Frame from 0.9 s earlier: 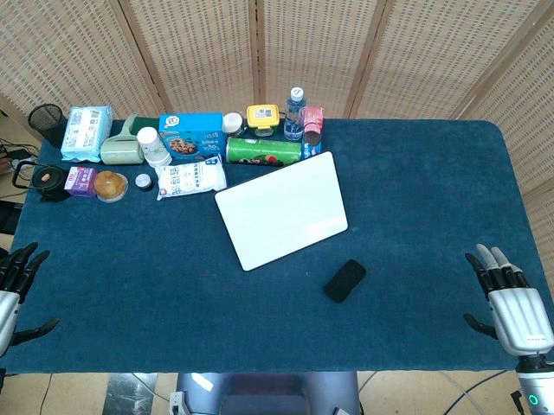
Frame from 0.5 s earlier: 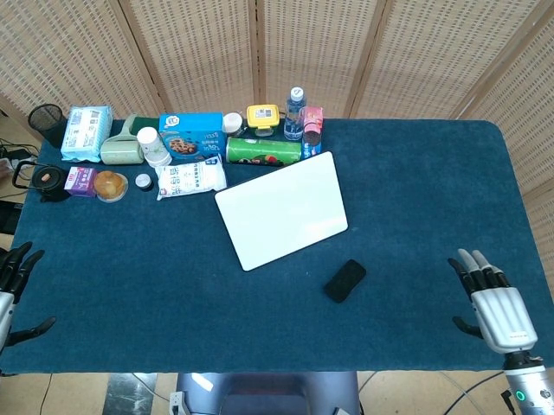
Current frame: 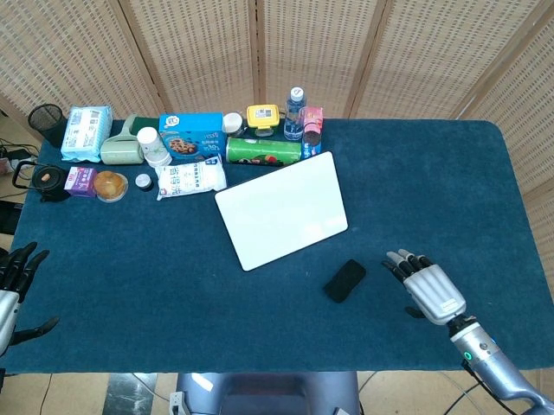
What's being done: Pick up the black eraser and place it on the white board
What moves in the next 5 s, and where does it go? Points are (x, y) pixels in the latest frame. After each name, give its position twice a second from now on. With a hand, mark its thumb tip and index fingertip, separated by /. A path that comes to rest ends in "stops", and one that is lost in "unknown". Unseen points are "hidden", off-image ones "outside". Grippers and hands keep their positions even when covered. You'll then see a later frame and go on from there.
black eraser: (345, 281) (345, 281) (345, 281) (340, 278) (339, 279) (342, 275) (334, 239) (319, 210) (299, 196) (290, 194) (287, 196)
right robot hand: (406, 309)/(383, 262) (364, 303)/(339, 266) (344, 296)/(321, 265) (340, 291)/(320, 270) (341, 291)/(320, 271) (344, 288)/(324, 267) (334, 254)/(318, 230) (318, 226)/(304, 200) (297, 212)/(280, 186) (286, 209)/(268, 183) (281, 210)/(264, 182)

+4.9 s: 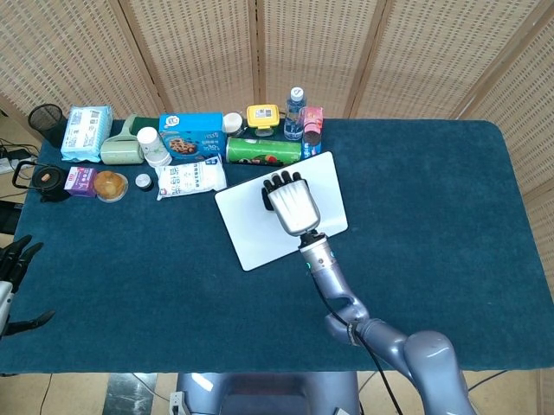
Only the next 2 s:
right robot hand: (282, 211)/(264, 184) (277, 207)/(262, 173) (289, 212)/(273, 168) (353, 233)/(338, 179) (415, 248)/(411, 192)

